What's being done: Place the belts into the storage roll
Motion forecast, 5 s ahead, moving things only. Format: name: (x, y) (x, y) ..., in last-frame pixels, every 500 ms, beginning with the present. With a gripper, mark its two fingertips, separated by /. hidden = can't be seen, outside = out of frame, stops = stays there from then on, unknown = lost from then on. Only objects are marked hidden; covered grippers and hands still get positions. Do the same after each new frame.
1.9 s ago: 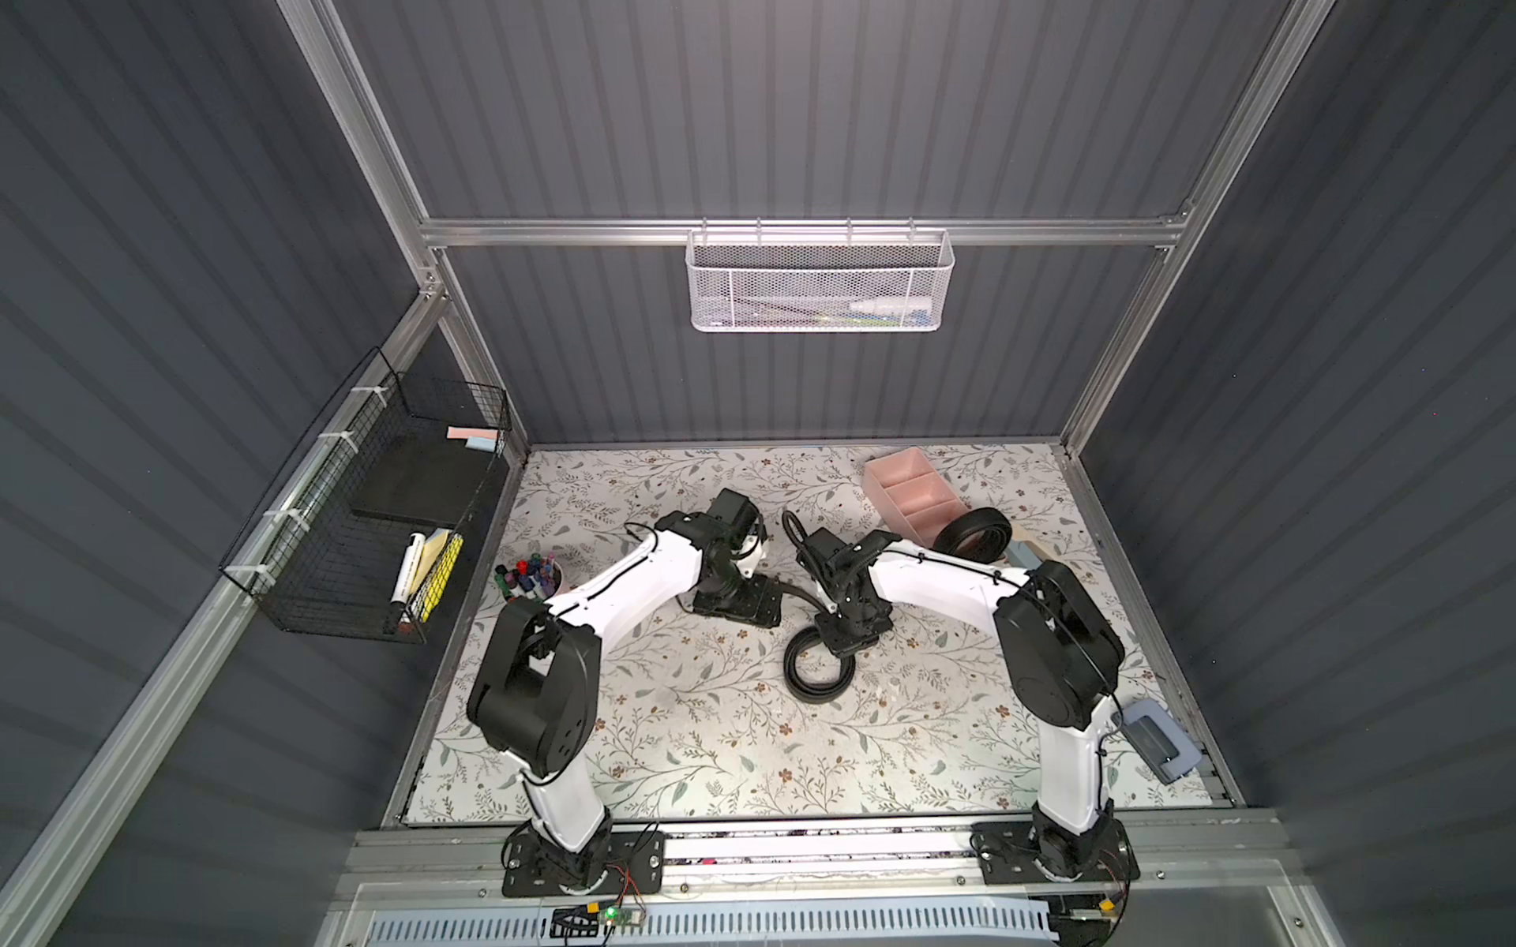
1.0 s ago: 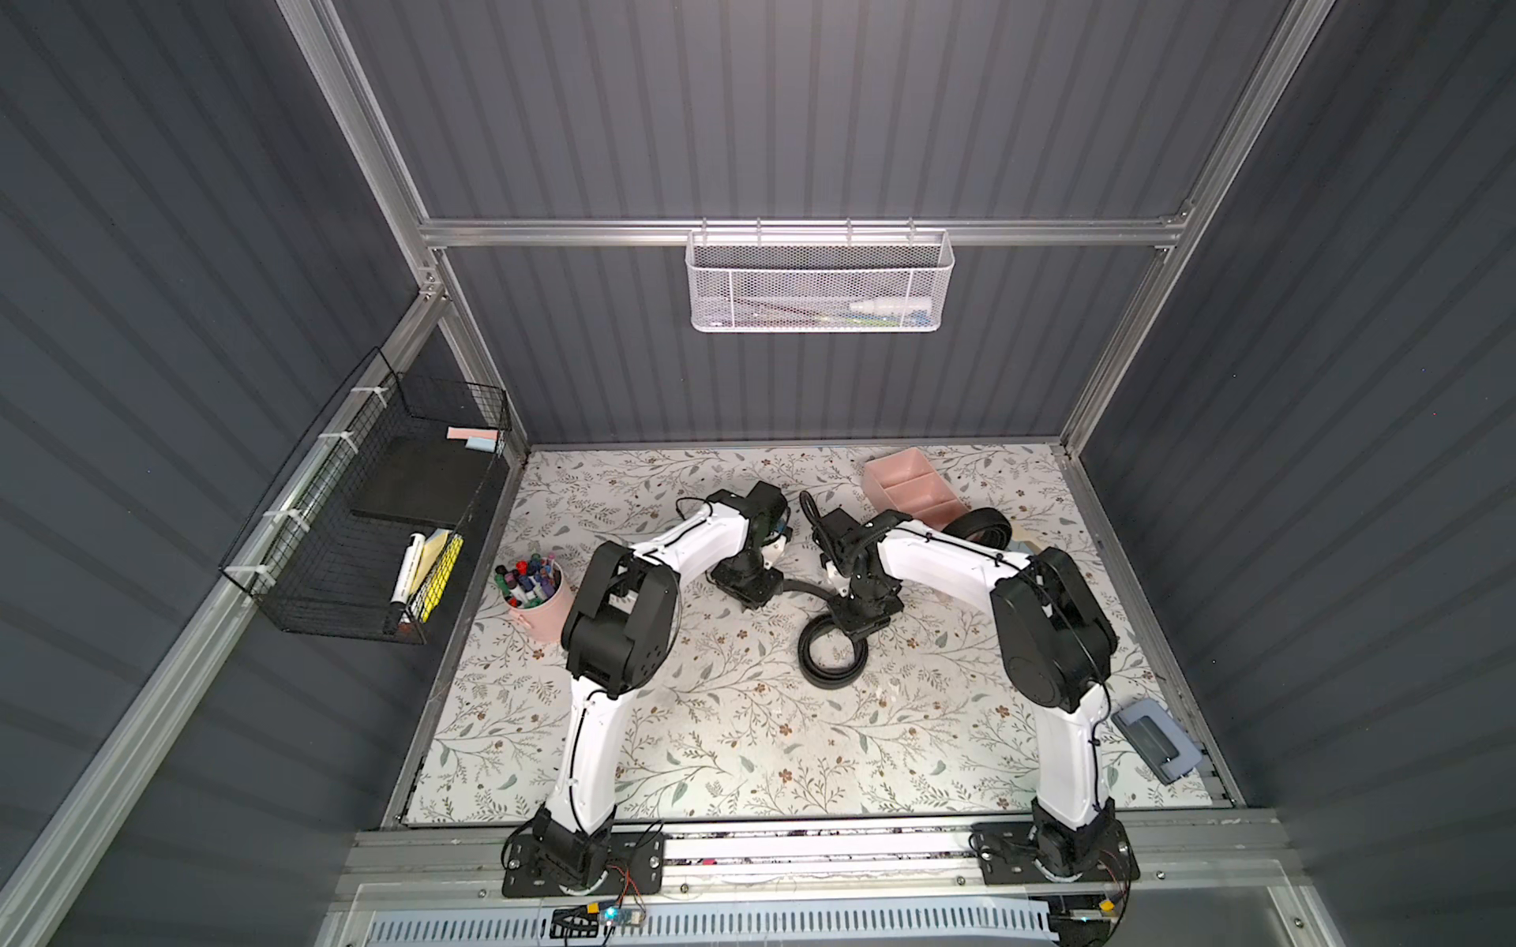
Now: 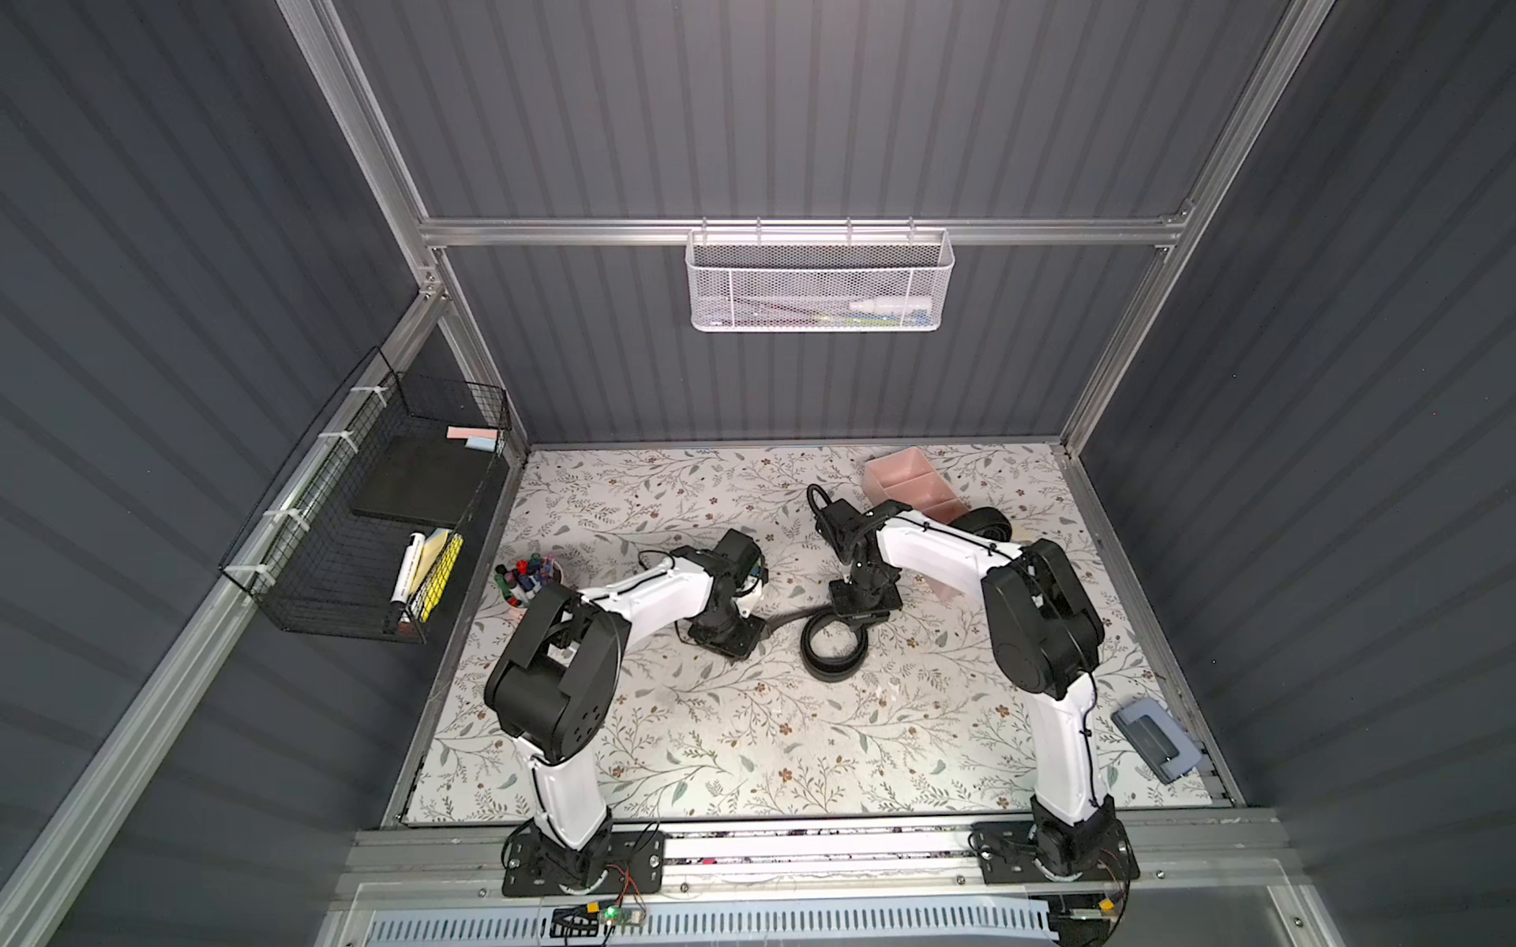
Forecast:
coiled black belt: (827, 642) (827, 644) (830, 631) (834, 618) (836, 610) (835, 608) (836, 611) stops
robot's left gripper: (736, 654)/(743, 656) (730, 657)/(737, 659) (721, 662)/(729, 663) (756, 693)/(772, 696) (744, 663)/(778, 673) (786, 568)/(816, 572) (797, 588)/(823, 587) (813, 623)/(841, 622) (811, 618)/(830, 620) (804, 618)/(821, 622) (799, 620)/(817, 624)
robot's right gripper: (853, 628)/(864, 627) (854, 629)/(865, 628) (848, 627)/(857, 626) (856, 620)/(863, 621) (868, 609)/(875, 610) (867, 610)/(874, 610) (868, 609)/(874, 610) (867, 609)/(874, 610) (863, 611)/(875, 614) (871, 593)/(896, 604) (835, 560)/(850, 584)

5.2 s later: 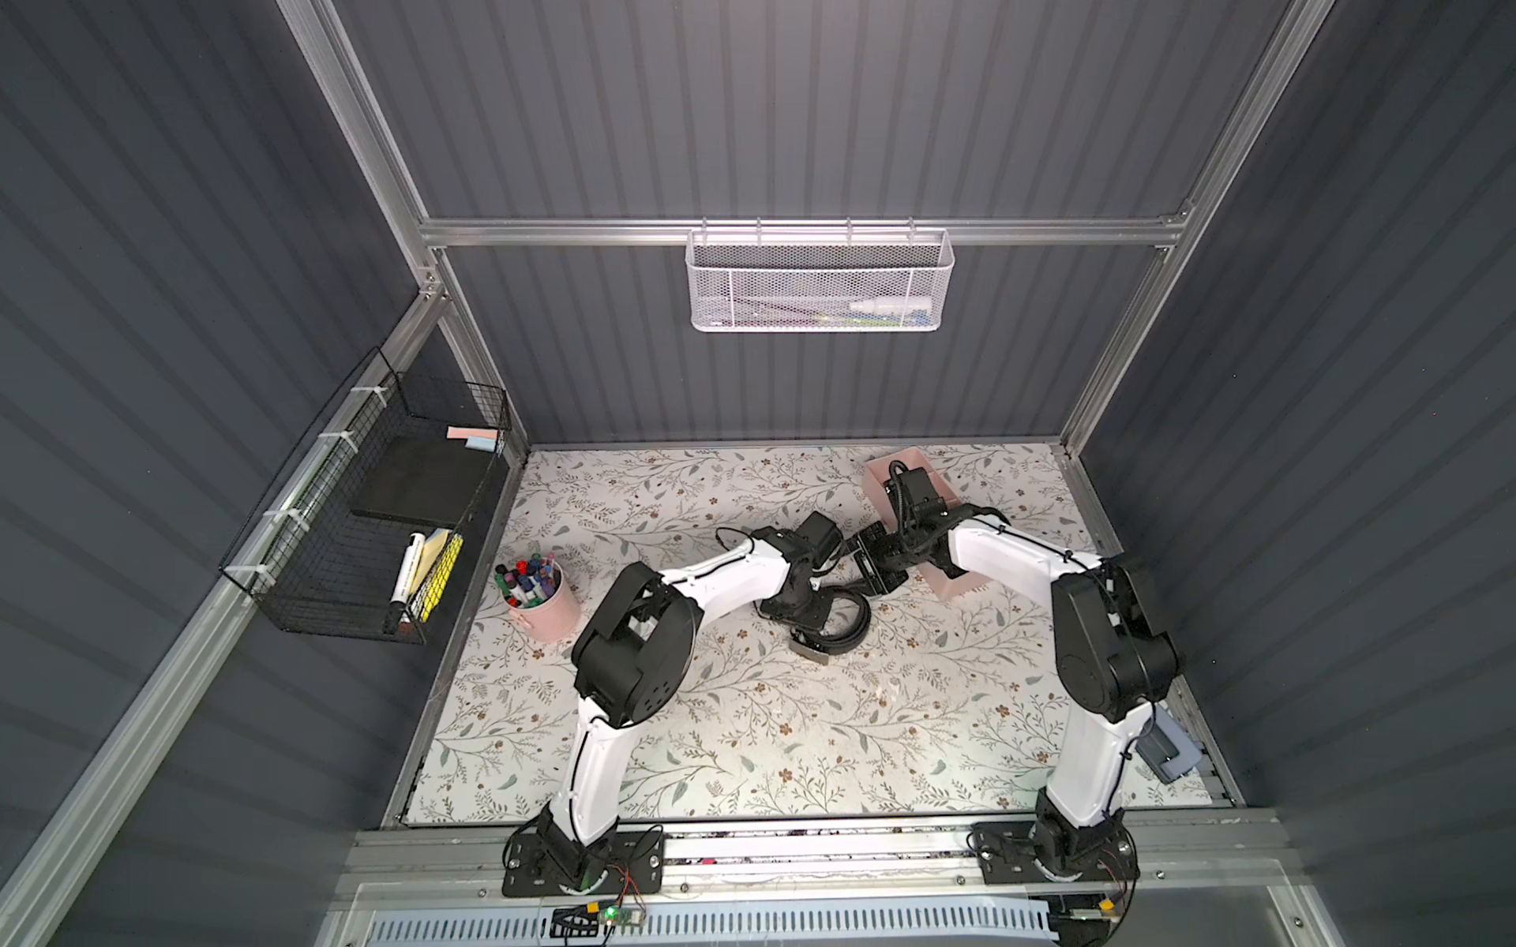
coiled black belt: (831, 623) (830, 623) (828, 623) (827, 623) (827, 623) (831, 623) (834, 625) (836, 625) (836, 525) (869, 459) (911, 430)
robot's left gripper: (798, 621)/(816, 625) (795, 619)/(813, 624) (793, 620)/(811, 625) (792, 620)/(810, 625) (795, 621)/(813, 626) (804, 623)/(821, 628) (808, 623)/(825, 627) (803, 625)/(829, 631) (783, 599)/(820, 607) (757, 633)/(793, 640) (748, 633)/(784, 639)
robot's right gripper: (831, 560)/(843, 586) (830, 563)/(841, 588) (843, 547)/(851, 573) (831, 582)/(840, 608) (822, 575)/(833, 602) (823, 577)/(838, 604) (824, 592)/(836, 608) (823, 596)/(828, 602) (816, 495)/(821, 501) (858, 427)/(864, 429) (896, 420)/(902, 420)

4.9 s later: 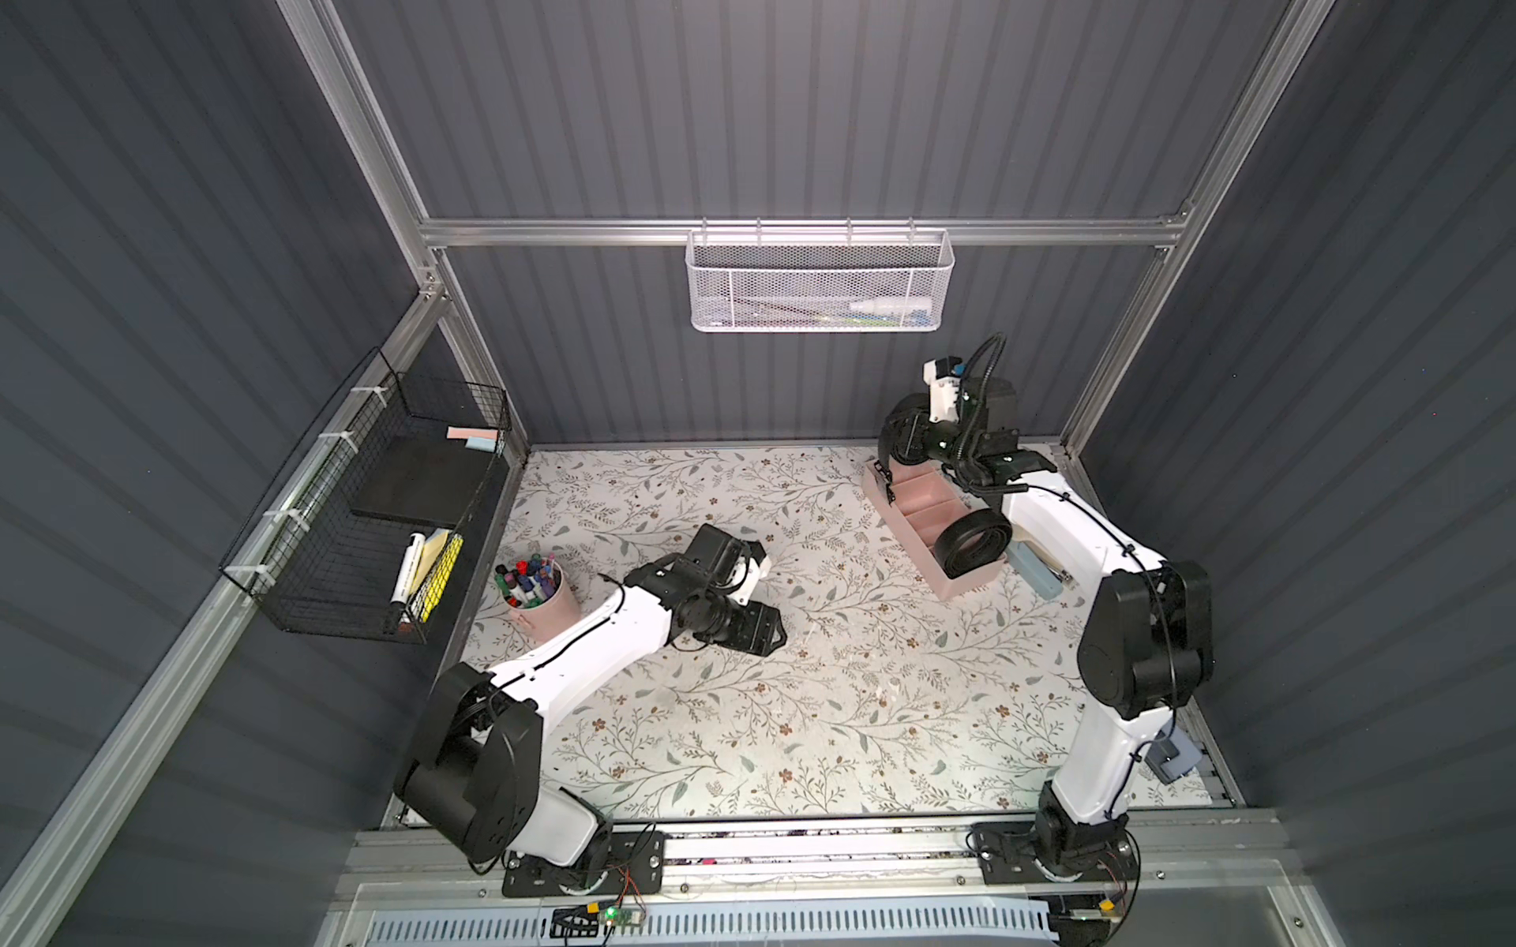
coiled black belt: (905, 433) (926, 421) (936, 417) (933, 431) (931, 445) (925, 468) (918, 478) stops
robot's left gripper: (749, 633)/(785, 639) (744, 628)/(784, 636) (737, 613)/(788, 627) (740, 608)/(789, 624) (744, 604)/(793, 620) (746, 601)/(794, 618) (742, 605)/(791, 623) (739, 611)/(788, 629) (736, 608)/(785, 626) (695, 586)/(749, 603) (606, 613)/(662, 616)
robot's right gripper: (887, 419)/(894, 420) (905, 411)/(911, 410) (913, 407)/(919, 404) (915, 421)/(921, 417) (915, 438)/(921, 434) (909, 462)/(914, 458) (899, 479)/(904, 476) (891, 485)/(896, 482) (882, 497)/(915, 481) (925, 445)/(972, 430) (967, 556)/(1015, 558)

